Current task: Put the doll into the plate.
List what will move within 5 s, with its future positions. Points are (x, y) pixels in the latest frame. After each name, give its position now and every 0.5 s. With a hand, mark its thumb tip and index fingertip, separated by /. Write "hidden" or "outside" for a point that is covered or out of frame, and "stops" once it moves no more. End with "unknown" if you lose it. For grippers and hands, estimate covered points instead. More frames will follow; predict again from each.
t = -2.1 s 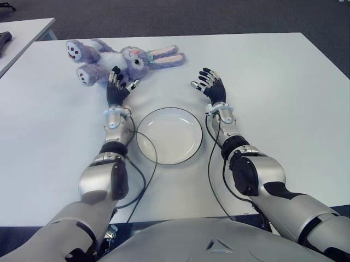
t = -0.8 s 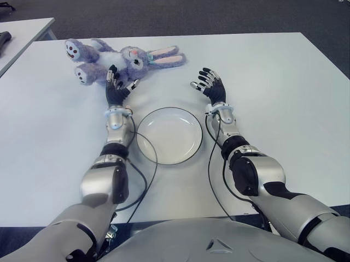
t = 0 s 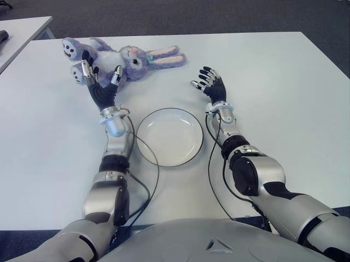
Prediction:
left robot hand: (120, 67)/(86, 51) (123, 71)/(88, 52) (132, 84)/(101, 63) (131, 95)/(105, 74) (121, 97)/(98, 76) (111, 98)/(90, 77) (108, 100)/(90, 77) (113, 95)/(98, 71) (118, 88)/(101, 60) (115, 86)/(100, 55) (113, 84)/(100, 49)

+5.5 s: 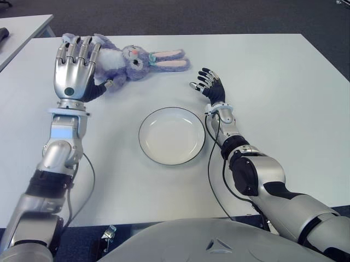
left robot hand: (111, 81)/(99, 44) (107, 70)/(94, 35) (106, 65)/(94, 32) (110, 62)/(99, 29) (116, 60)/(107, 27) (122, 57)/(116, 24) (122, 47)/(114, 16) (122, 40)/(111, 11) (120, 39)/(107, 12) (120, 40)/(106, 15) (124, 44)/(110, 19)

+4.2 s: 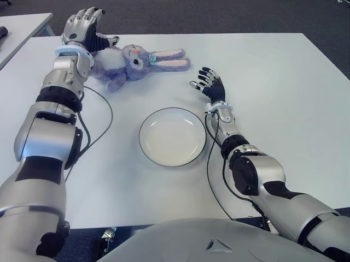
left robot hand: (118, 38)/(104, 12) (122, 42)/(108, 17) (126, 46)/(113, 22) (132, 57)/(121, 34) (133, 63)/(122, 41) (132, 67)/(122, 47) (127, 67)/(121, 50) (122, 65)/(119, 51) (119, 64)/(117, 52) (117, 63)/(116, 54) (115, 62)/(115, 55)

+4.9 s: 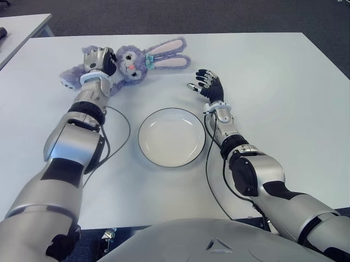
left robot hand: (115, 62)/(114, 55) (118, 63)/(117, 56) (120, 63)/(120, 56) (125, 64)/(124, 55) (133, 74)/(124, 54) (132, 74)/(121, 54) (130, 74)/(119, 54) (128, 74)/(118, 55) (122, 70)/(114, 56) (113, 63)/(109, 57) (117, 66)/(114, 60)

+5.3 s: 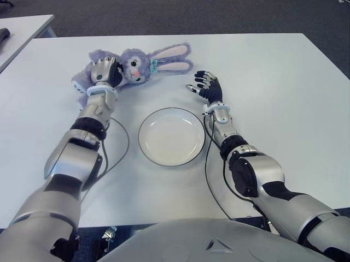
purple plush rabbit doll: (125, 71) (128, 79) (127, 87) stops
white plate with dark rim: (172, 137) (172, 137) (174, 138) (177, 141) stops
left robot hand: (121, 68)/(119, 62) (138, 87)/(135, 82) (143, 112)/(146, 106) (143, 130)/(146, 123) (142, 132)/(145, 126) (138, 122)/(135, 108) (134, 112)/(125, 90) (134, 108)/(123, 82) (136, 105)/(123, 76) (136, 102)/(123, 69) (135, 94)/(122, 60)

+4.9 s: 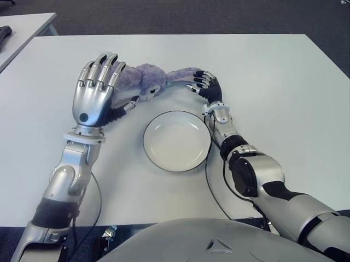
purple plush rabbit doll: (127, 85) (127, 85) (127, 85) (127, 85) (128, 86) (131, 89) (138, 93) (142, 98) (143, 101) (145, 105) (149, 100)
left robot hand: (137, 97)/(125, 63) (127, 82)/(113, 47) (111, 67)/(96, 35) (104, 56)/(87, 29) (112, 61)/(99, 39) (123, 68)/(114, 50) (134, 73)/(129, 58) (143, 83)/(139, 69) (143, 86)/(141, 75) (144, 92)/(142, 80) (140, 85)/(139, 77)

